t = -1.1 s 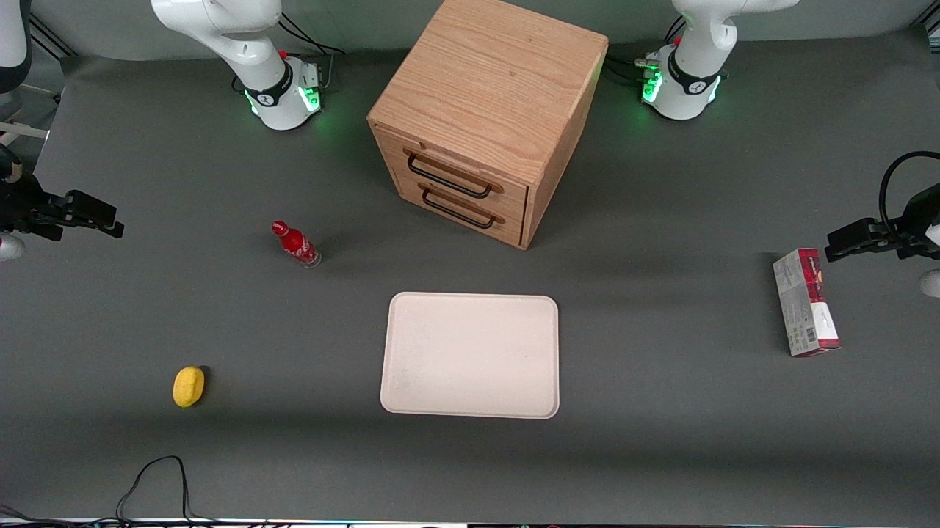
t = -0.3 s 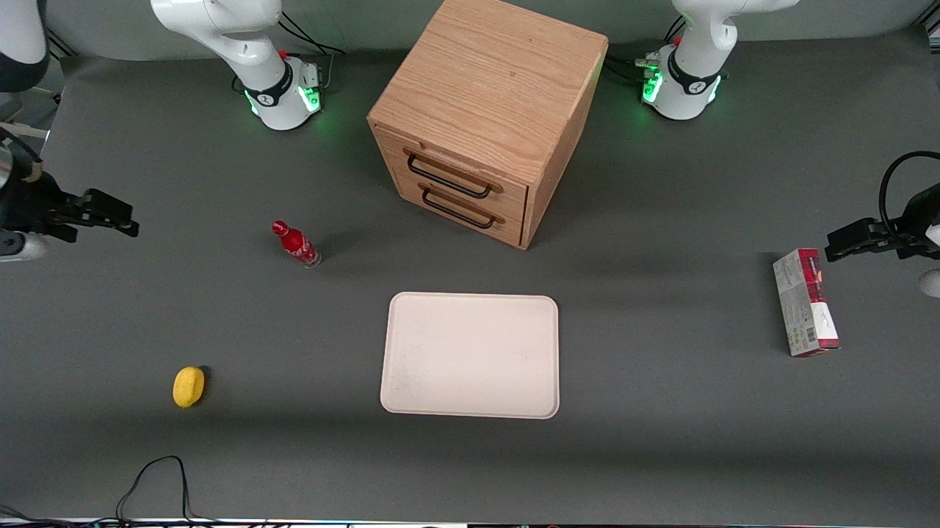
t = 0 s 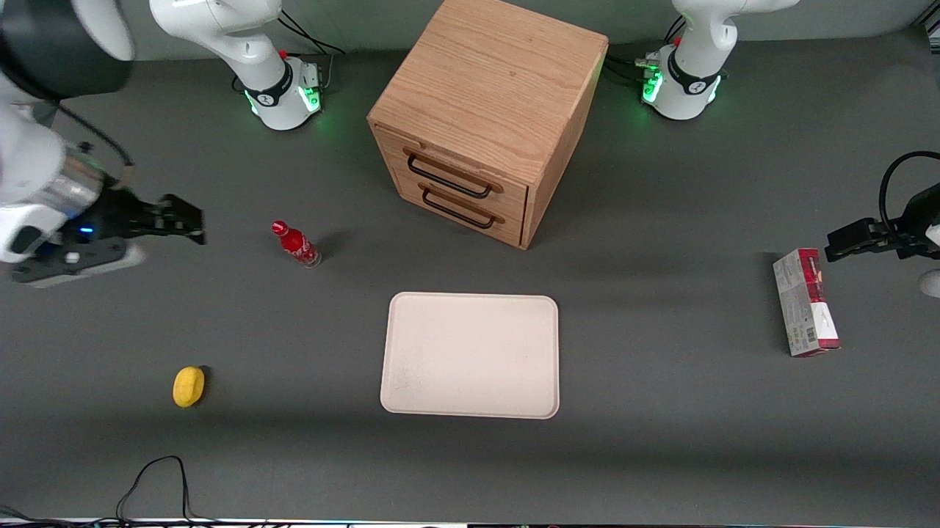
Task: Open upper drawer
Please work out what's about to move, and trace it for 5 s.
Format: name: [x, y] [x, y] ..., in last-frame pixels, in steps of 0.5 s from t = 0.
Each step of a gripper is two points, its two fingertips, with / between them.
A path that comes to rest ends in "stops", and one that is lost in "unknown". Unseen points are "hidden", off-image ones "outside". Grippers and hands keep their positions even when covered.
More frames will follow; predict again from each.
gripper: [142, 255]/[201, 240] [271, 248]/[322, 220] [367, 213]/[408, 177] [409, 192]/[441, 152] [413, 195]/[438, 151] [419, 211]/[443, 168] [423, 220]/[446, 180] [425, 222]/[447, 182] [424, 217]/[447, 178] [424, 221]/[446, 182] [415, 236]/[439, 197]

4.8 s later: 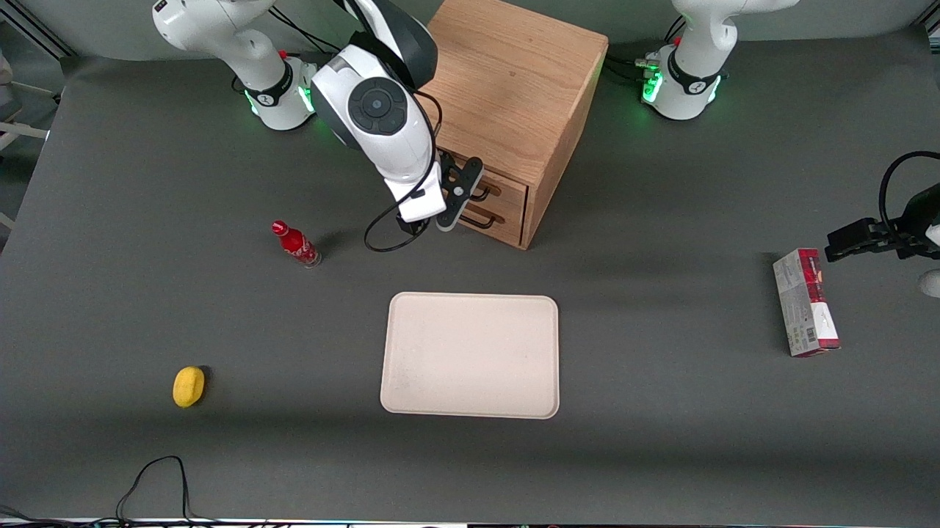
wooden upper drawer: [485, 111] [469, 141] [459, 160] [446, 183] [434, 204] [427, 216] [423, 224] stops
gripper: [423, 225]/[445, 186] [406, 256]/[432, 217] [402, 274]/[430, 236] [383, 299]/[414, 262] [361, 324]/[393, 287] [353, 342]/[386, 305] [348, 347]/[382, 310] [316, 344]/[355, 304] [202, 306]/[258, 276] [105, 283]/[165, 270] [68, 258]/[123, 251]

